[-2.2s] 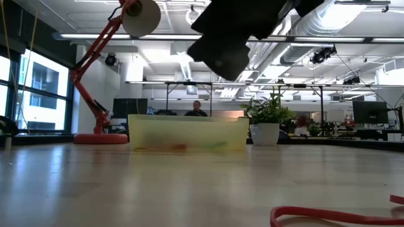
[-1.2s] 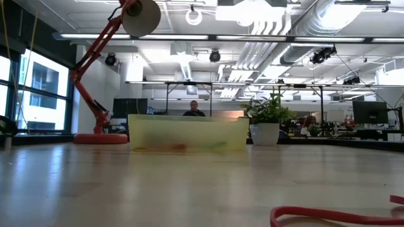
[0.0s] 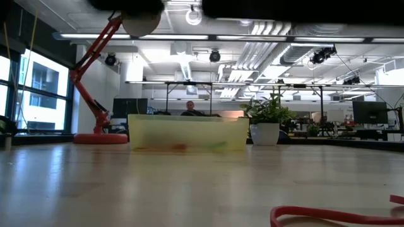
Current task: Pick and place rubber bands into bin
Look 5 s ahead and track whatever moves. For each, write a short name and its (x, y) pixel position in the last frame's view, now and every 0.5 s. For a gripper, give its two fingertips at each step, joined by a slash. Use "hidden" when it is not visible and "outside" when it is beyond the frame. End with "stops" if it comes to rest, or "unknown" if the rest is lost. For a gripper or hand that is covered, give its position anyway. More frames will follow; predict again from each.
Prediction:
red rubber band: (347, 215) (347, 215) (347, 215) (344, 215) (341, 216) (337, 216) (357, 194) (377, 44) (284, 63) (222, 68) (209, 94)
robot's left gripper: outside outside outside outside outside (391, 202)/(390, 205) outside outside outside (235, 29)/(235, 29) (214, 53)/(214, 53)

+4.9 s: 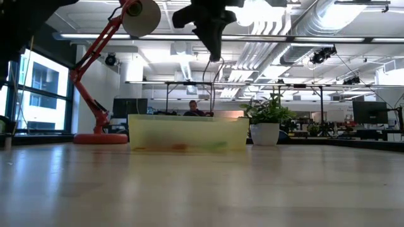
red rubber band: (211, 91) (199, 106) (191, 119) (183, 131) (176, 144) stops
robot's left gripper: (217, 50)/(217, 50) (200, 68)/(200, 68) (186, 92)/(186, 92) (179, 106)/(179, 106) (180, 103)/(172, 101) (193, 1)/outside outside outside outside outside outside

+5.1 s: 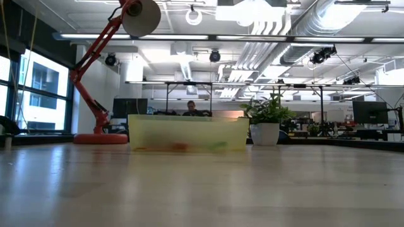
dark rubber band: hidden hidden hidden hidden (312, 30) (269, 29) (236, 42) (229, 78) (221, 106) (223, 121) (219, 141)
robot's right gripper: outside outside outside outside (332, 36)/(332, 36) (264, 13)/(264, 13) (234, 33)/(234, 33) (238, 71)/(238, 71) (226, 100)/(226, 100) (232, 111)/(232, 111) (235, 115)/(237, 116)

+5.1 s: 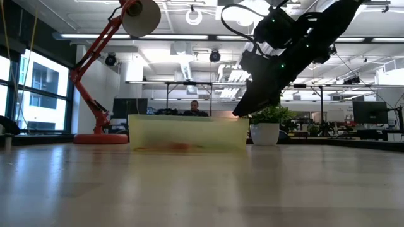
robot's left gripper: outside outside outside outside outside (107, 14)/(102, 12) (102, 26)/(96, 25) (100, 42)/(92, 42) (100, 46)/(91, 45) stops
robot's right gripper: (235, 114)/(237, 115) (243, 29)/(244, 40) outside outside outside/(304, 0) (317, 12)/(310, 25) (321, 24)/(312, 37) (321, 48)/(313, 60) stops

